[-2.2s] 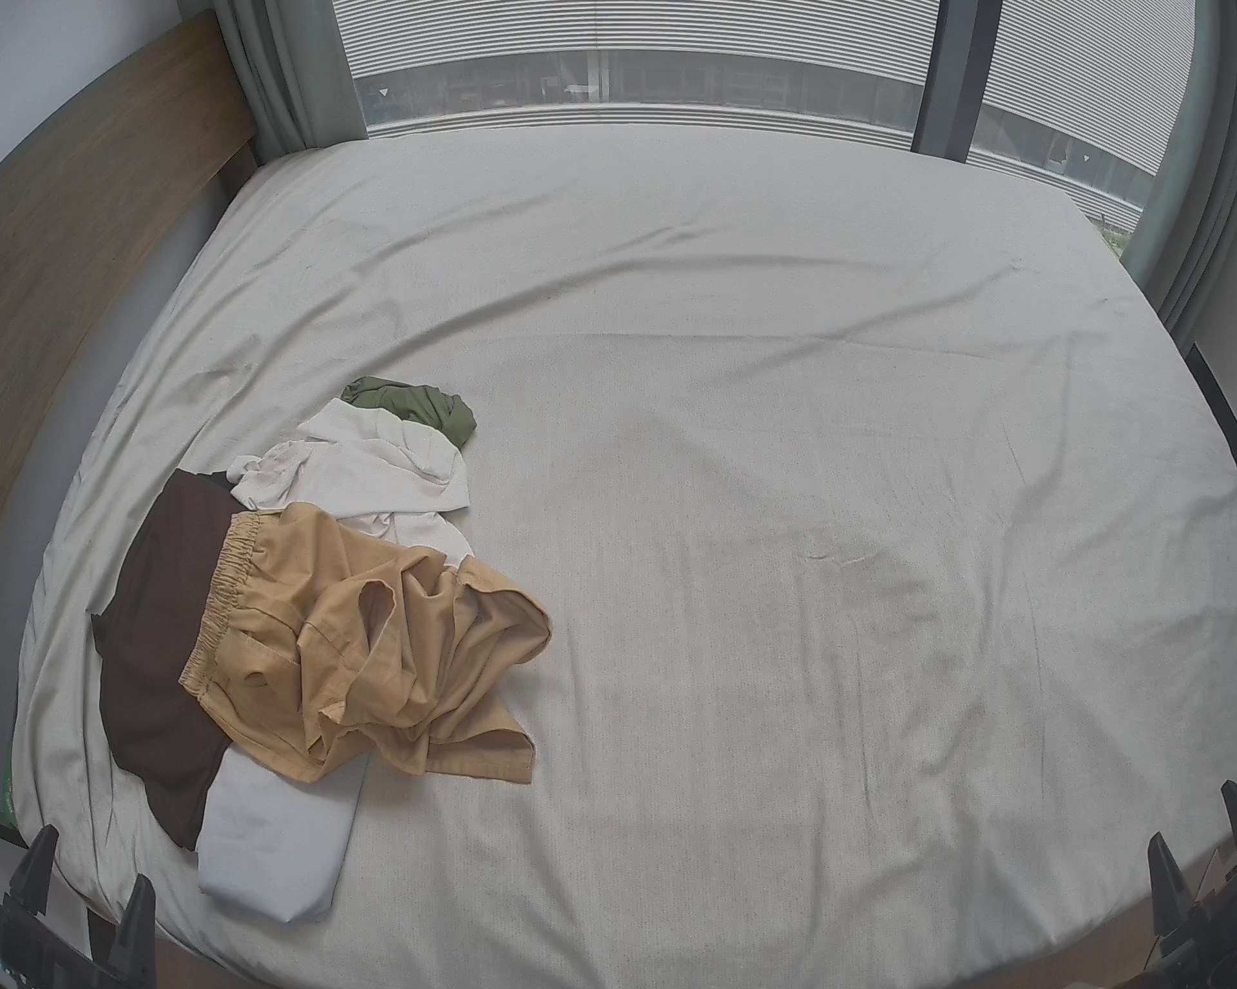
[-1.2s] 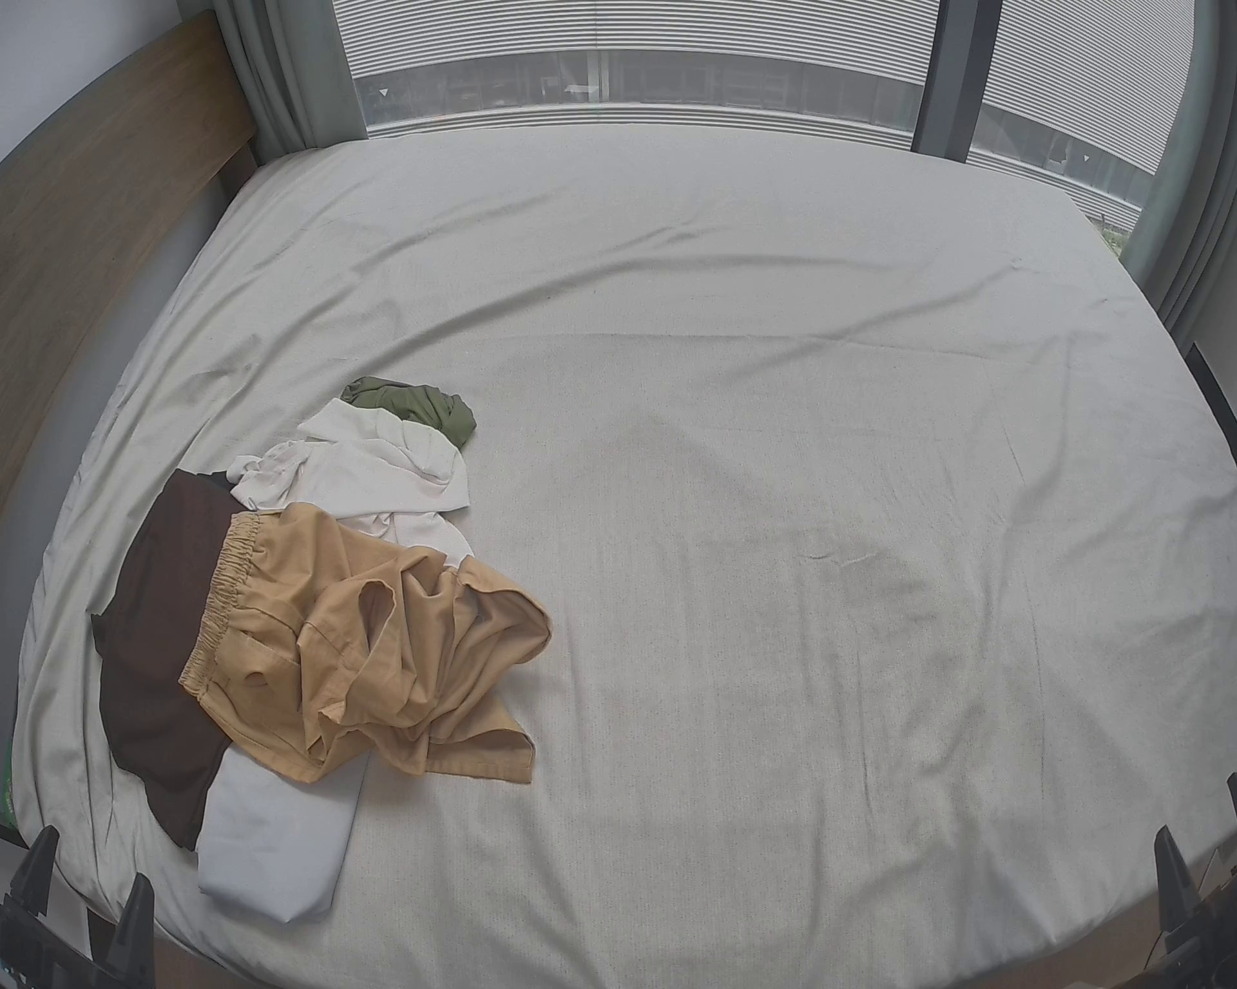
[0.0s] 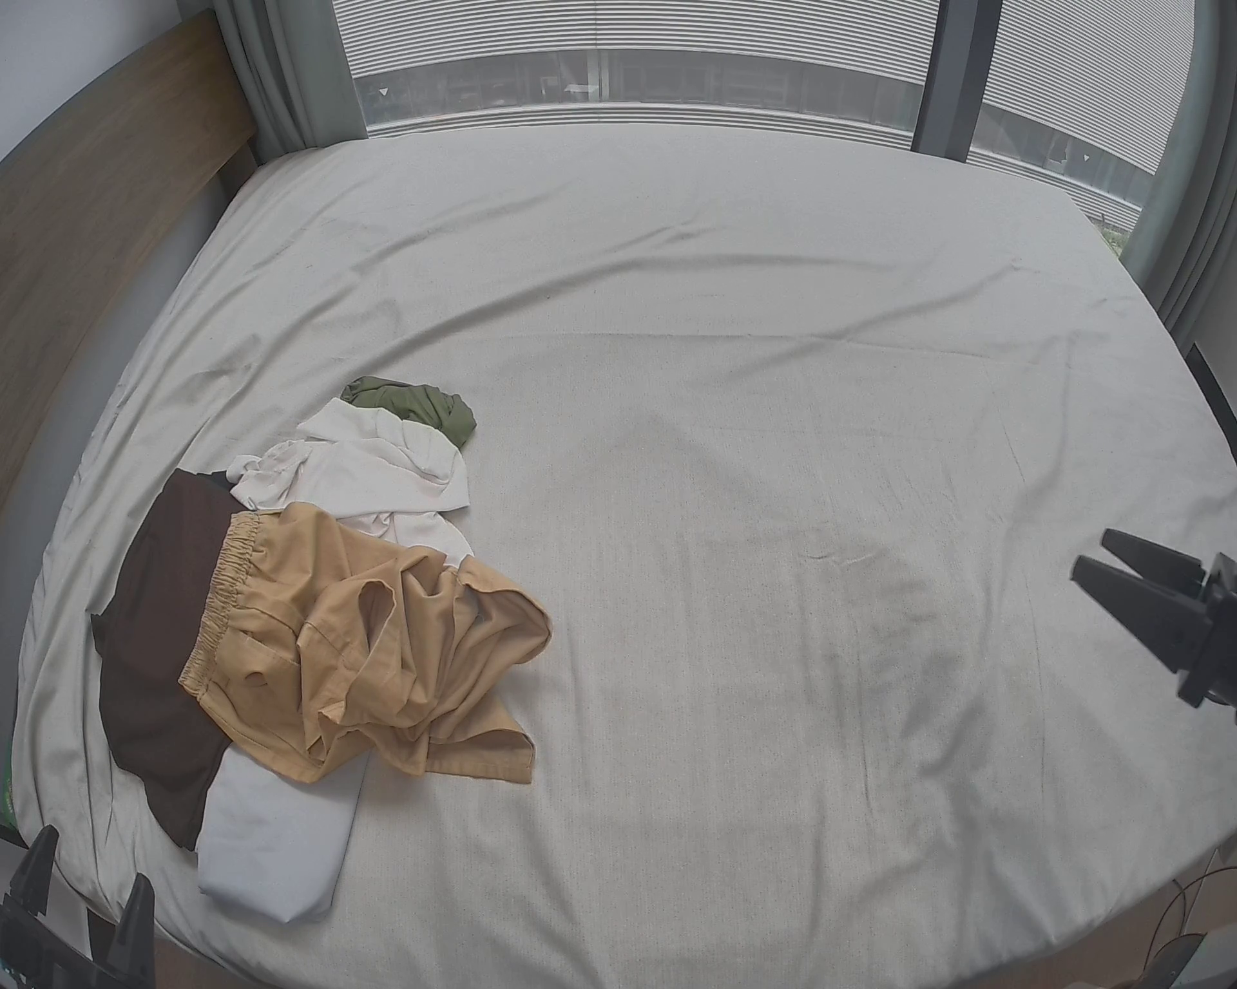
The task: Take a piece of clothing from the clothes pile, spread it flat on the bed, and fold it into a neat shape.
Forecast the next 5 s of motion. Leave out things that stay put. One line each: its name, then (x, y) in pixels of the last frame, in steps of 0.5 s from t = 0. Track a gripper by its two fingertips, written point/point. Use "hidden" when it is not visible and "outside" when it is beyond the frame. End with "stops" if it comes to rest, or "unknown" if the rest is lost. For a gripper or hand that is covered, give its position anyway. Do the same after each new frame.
robot's right gripper: (1067, 553)/(1097, 527) (906, 527)/(967, 514) (796, 526)/(869, 514) (713, 545)/(792, 532) (643, 570)/(726, 553) (589, 598)/(673, 577) (536, 623)/(622, 601) (494, 645)/(580, 626) (465, 702)/(549, 676) (451, 733)/(533, 705) (454, 737)/(519, 715)

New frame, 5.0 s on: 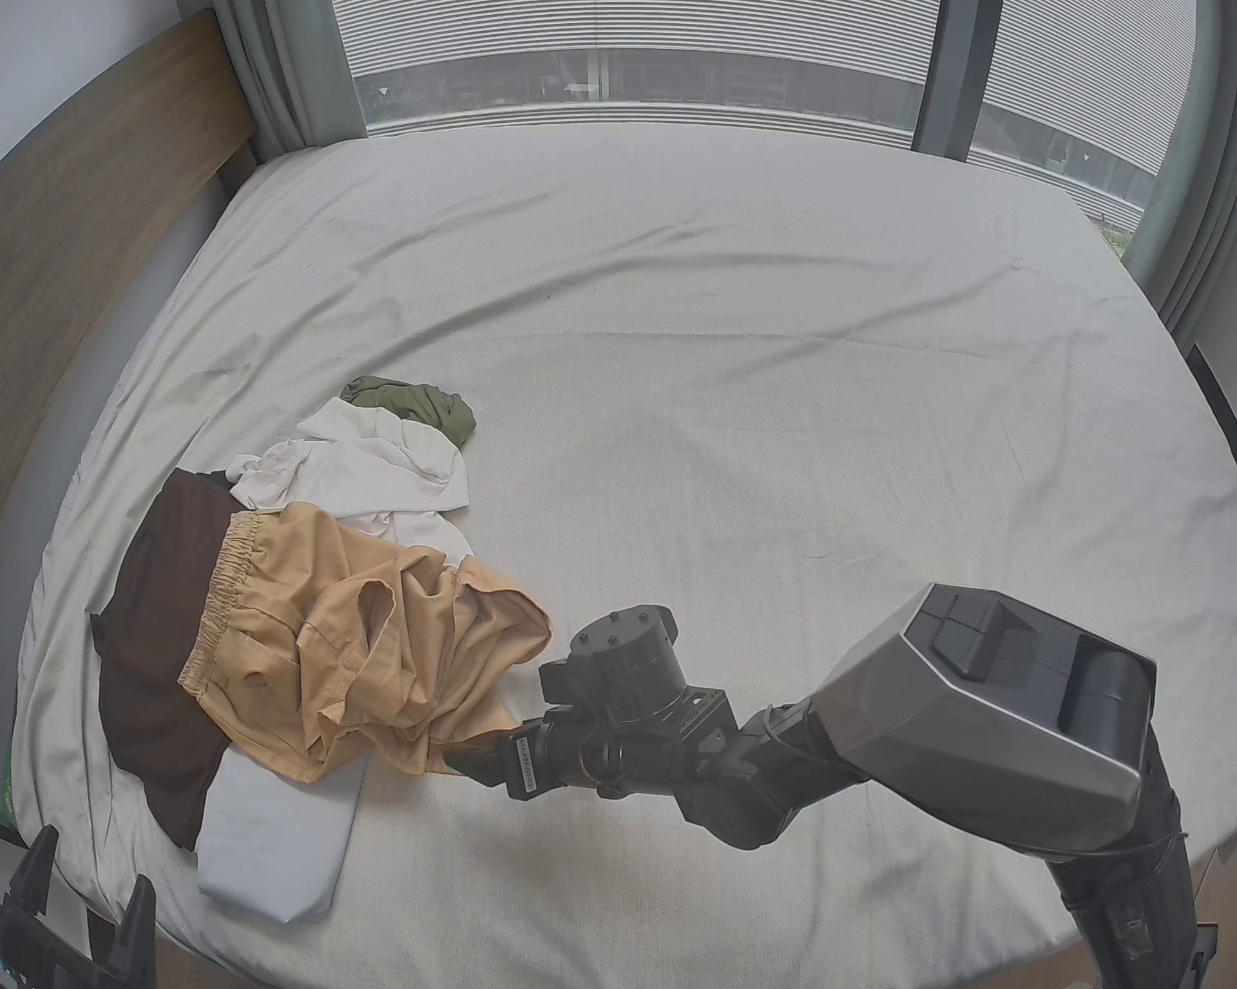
tan drawstring shorts: (363, 647) (365, 649) (365, 649) (365, 649) (365, 649) (368, 651) (379, 659) (410, 671) (456, 683) (499, 701) (541, 714)
robot's right gripper: (450, 741)/(523, 716) (521, 731)/(526, 730) (568, 721)/(573, 720) (495, 733)/(583, 704) (470, 740)/(524, 721) (523, 732)/(527, 731) (575, 741)/(580, 740) (668, 729)/(672, 727) (718, 738)/(723, 737) (765, 760)/(770, 759) (813, 769)/(817, 768)

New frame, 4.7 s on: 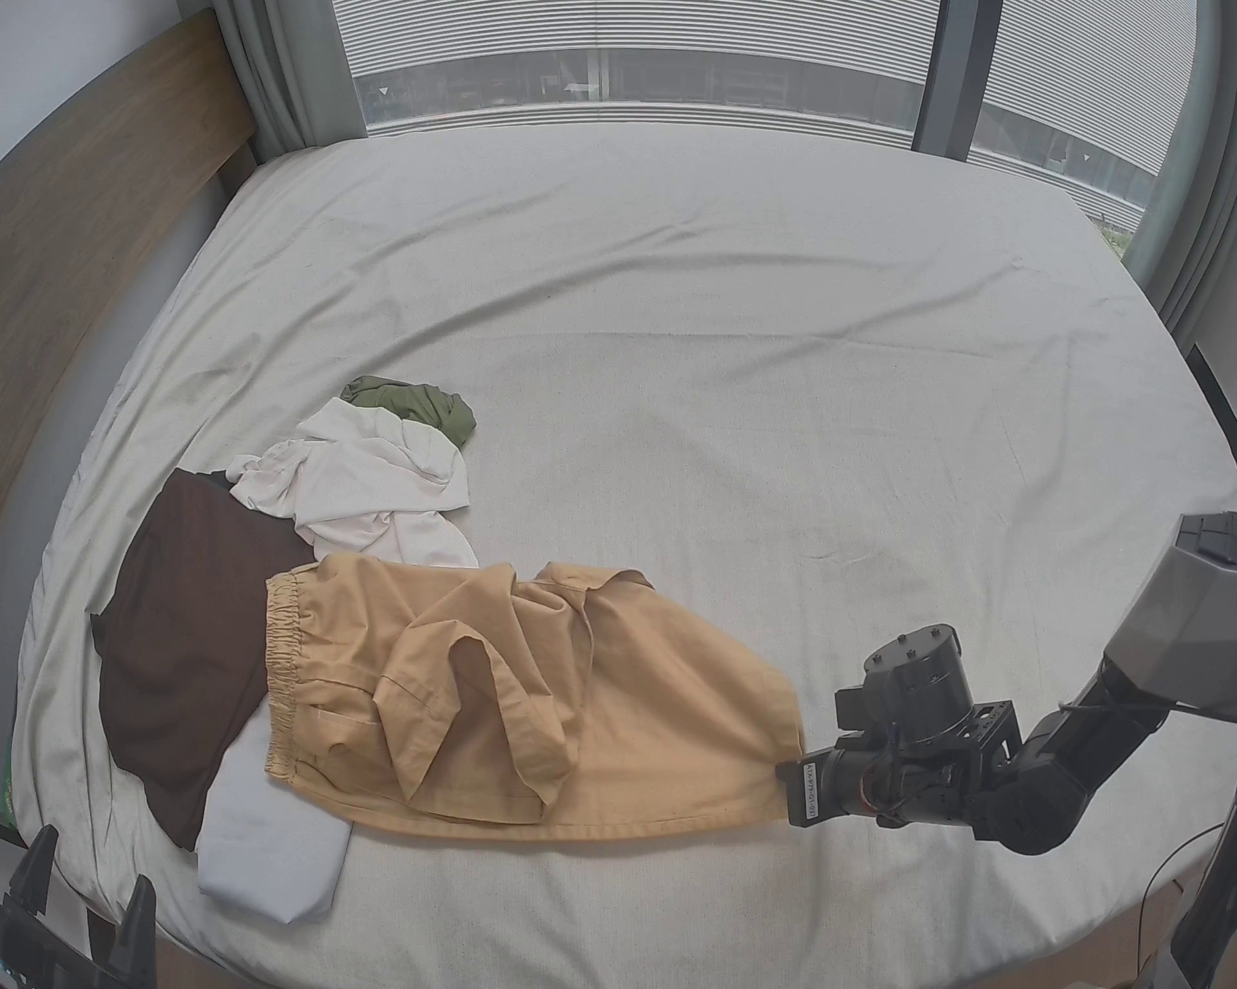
tan drawstring shorts: (518, 707) (557, 719) (609, 740) (651, 755) (680, 767) (690, 770) stops
robot's right gripper: (784, 762)/(789, 760) (829, 775)/(834, 774) (888, 787)/(892, 786) (928, 804)/(932, 803) (953, 815)/(957, 815) (965, 813)/(969, 812) (928, 801)/(994, 789) (833, 751)/(916, 716) (738, 778)/(828, 722) (663, 846)/(753, 778) (629, 852)/(717, 788)

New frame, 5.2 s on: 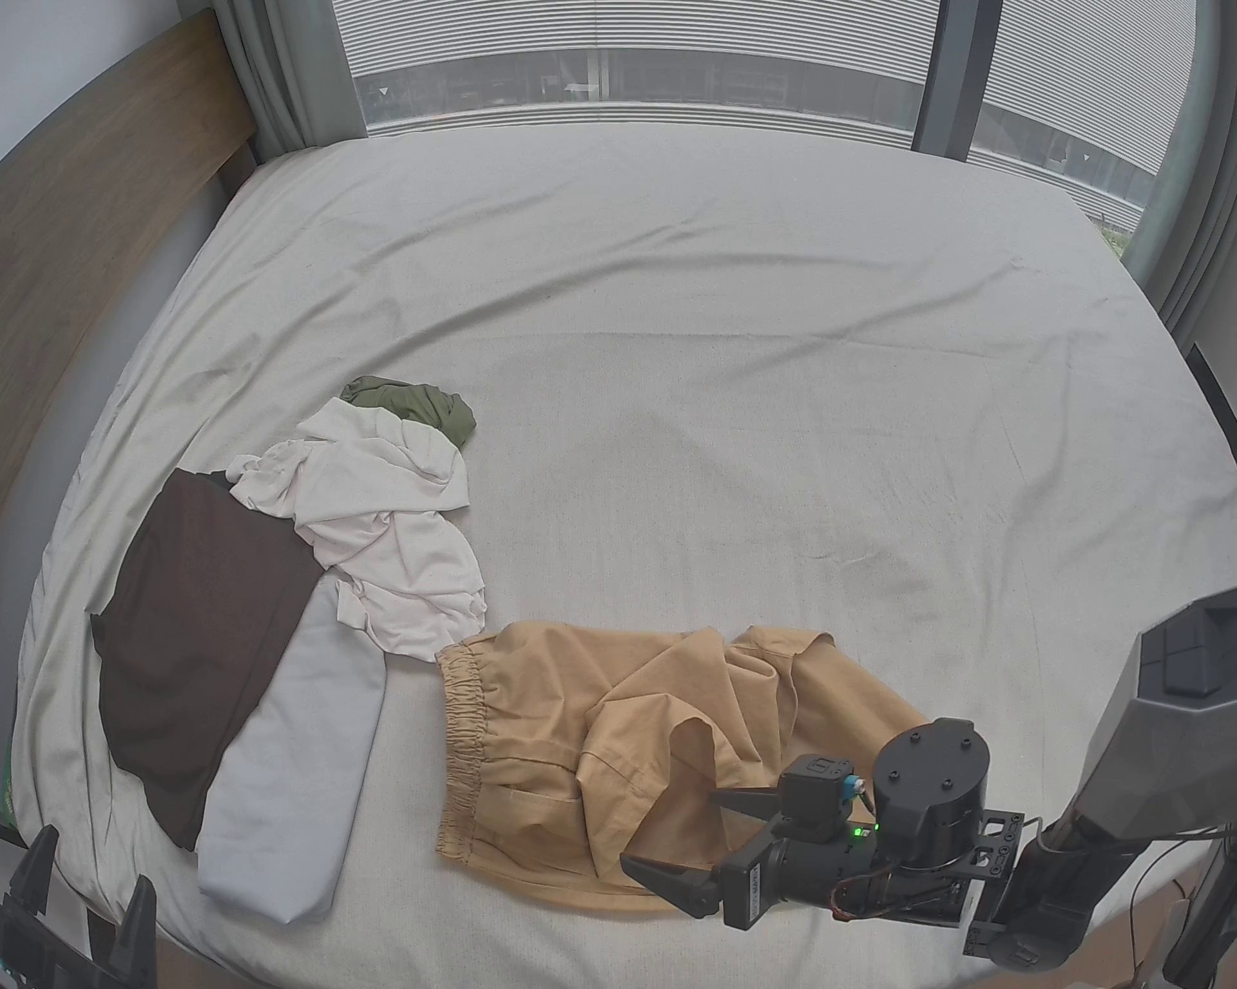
robot's left gripper: (55, 827)/(143, 877) (55, 827)/(143, 877) (55, 827)/(143, 877) (55, 827)/(143, 877) (55, 827)/(143, 877) (55, 827)/(143, 877) (55, 827)/(142, 877) (57, 827)/(146, 880) outside (188, 600)/(199, 653) (294, 663)/(339, 685)
robot's right gripper: (622, 851)/(710, 790) (597, 836)/(686, 782) (578, 814)/(666, 770) (559, 786)/(647, 753) (549, 775)/(637, 744) (524, 777)/(612, 746) (574, 745)/(586, 741) (628, 746)/(632, 745) (687, 728)/(691, 727) (785, 684)/(787, 682) (842, 641)/(844, 640)

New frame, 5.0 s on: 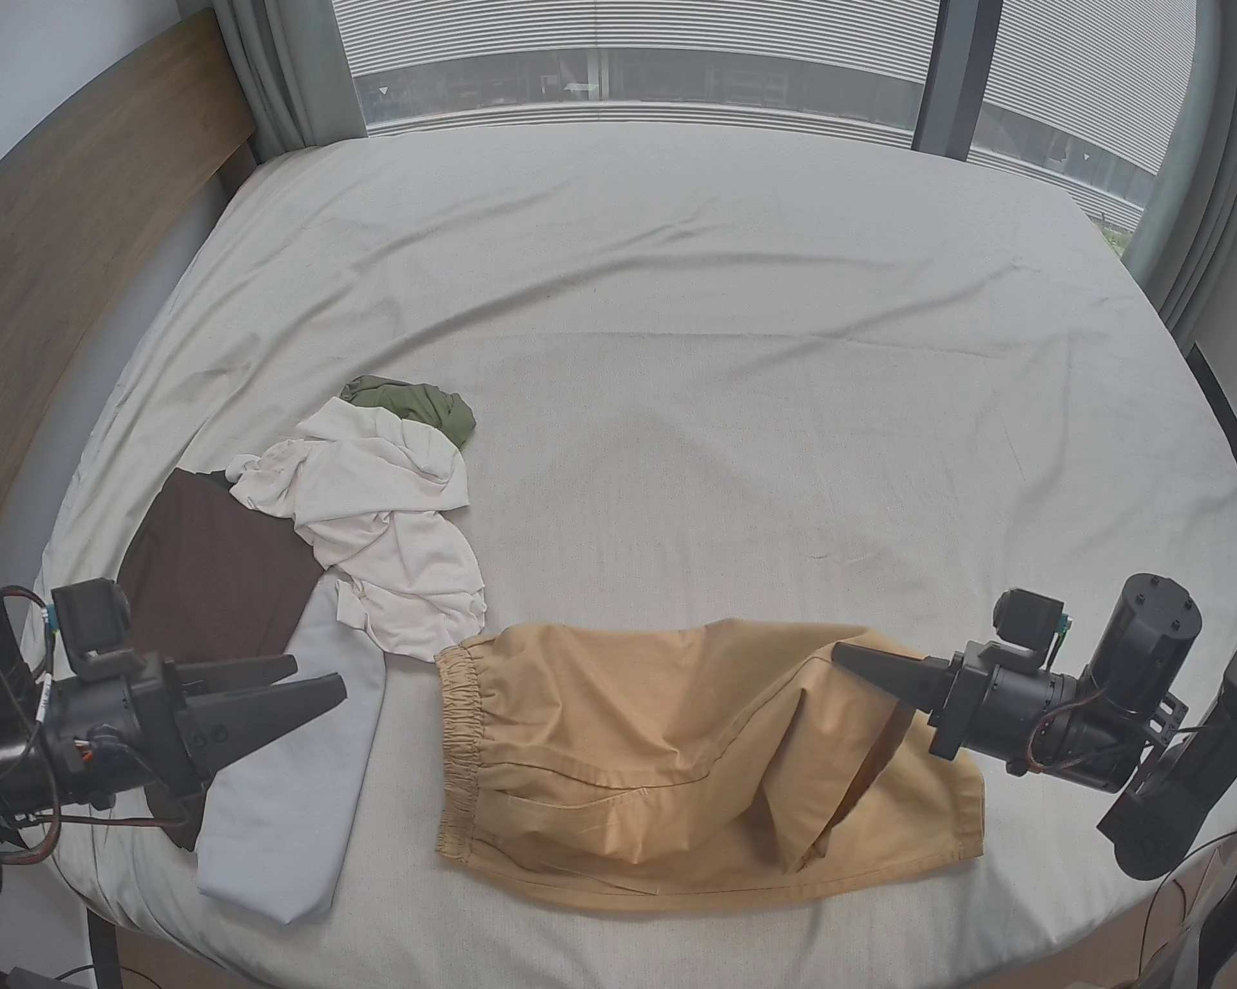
tan drawstring shorts: (703, 765) (707, 759) (707, 759) (707, 760) (707, 761) (707, 761) (707, 761) (707, 760) (707, 759) (700, 744) (700, 728)
robot's left gripper: (294, 663)/(339, 685) (341, 741)/(388, 761) (376, 778)/(428, 797) (404, 731)/(457, 763) (430, 777)/(488, 809) (456, 760)/(514, 793) (486, 767)/(545, 807) (507, 778)/(546, 805) (511, 742)/(515, 745) (475, 612)/(478, 615) (468, 567)/(472, 569)
robot's right gripper: (842, 641)/(844, 640) (865, 611)/(866, 611) (862, 613)/(864, 613) (859, 617)/(861, 617) (857, 621)/(858, 621) (857, 621)/(859, 621) (856, 622)/(858, 622) (855, 623)/(857, 622) (859, 615)/(860, 614) (869, 598)/(871, 597) (898, 545)/(900, 544)

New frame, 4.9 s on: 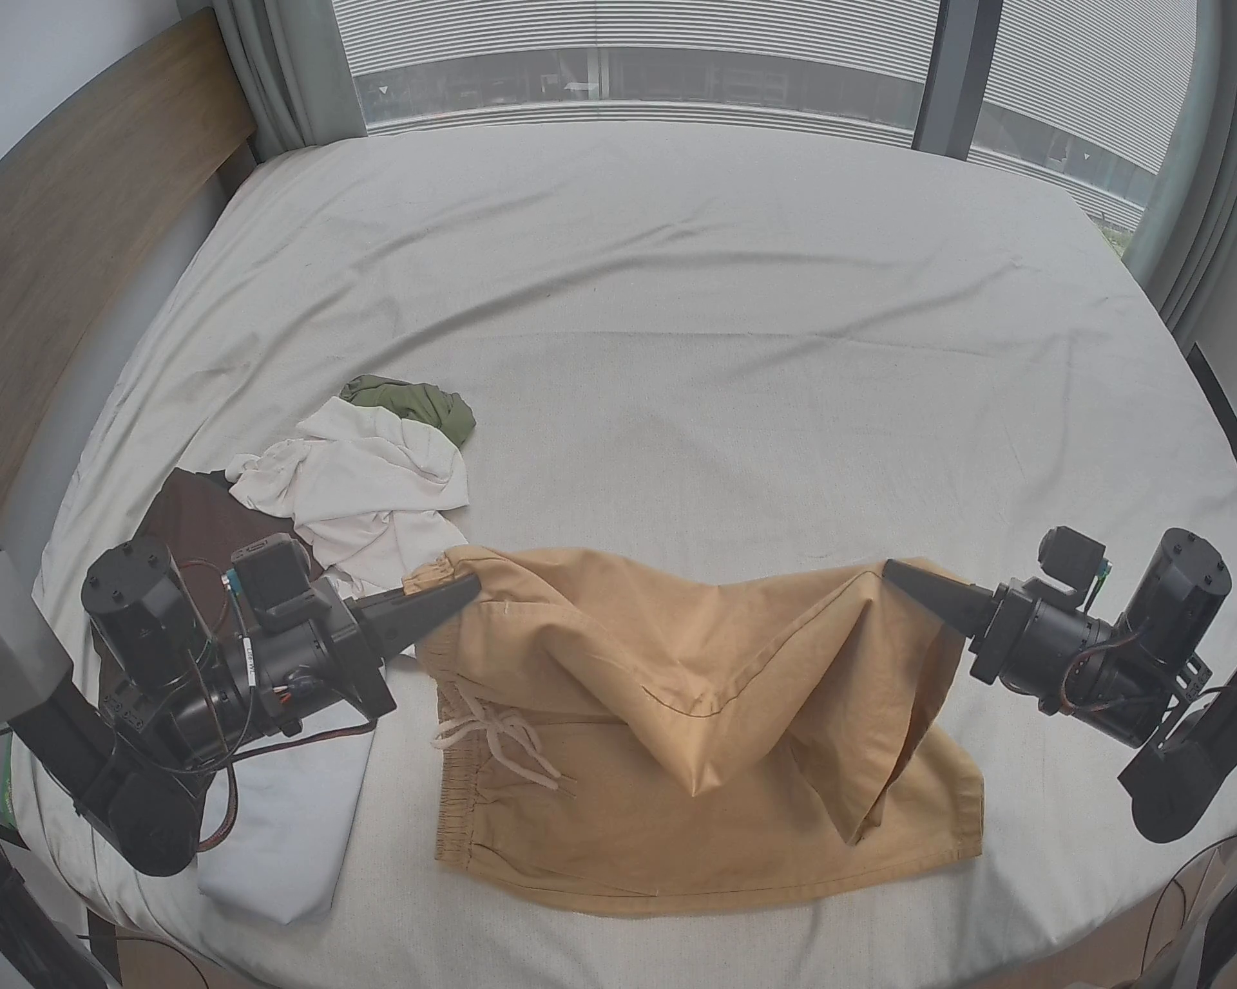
tan drawstring shorts: (700, 730) (702, 720) (702, 705) (709, 692) (713, 680) (719, 676) (715, 666) (712, 658) (708, 659) (684, 670) (685, 681)
robot's left gripper: (470, 576)/(473, 578) (469, 559)/(472, 560) (436, 539)/(440, 540) (437, 536)/(440, 537) (427, 530)/(430, 531) (434, 552)/(438, 553) (425, 517)/(429, 518) (414, 495)/(417, 496) (409, 504)/(412, 505) (402, 490)/(406, 490) (429, 517)/(433, 518)
robot's right gripper: (895, 555)/(896, 554) (918, 518)/(919, 518) (948, 490)/(949, 490) (983, 468)/(984, 469) (1009, 461)/(1009, 462) (1022, 448)/(1022, 449) (1026, 438)/(1026, 439) (1026, 425)/(1026, 426) (1014, 441)/(1015, 442) (999, 409)/(1000, 410) (970, 444)/(971, 445)

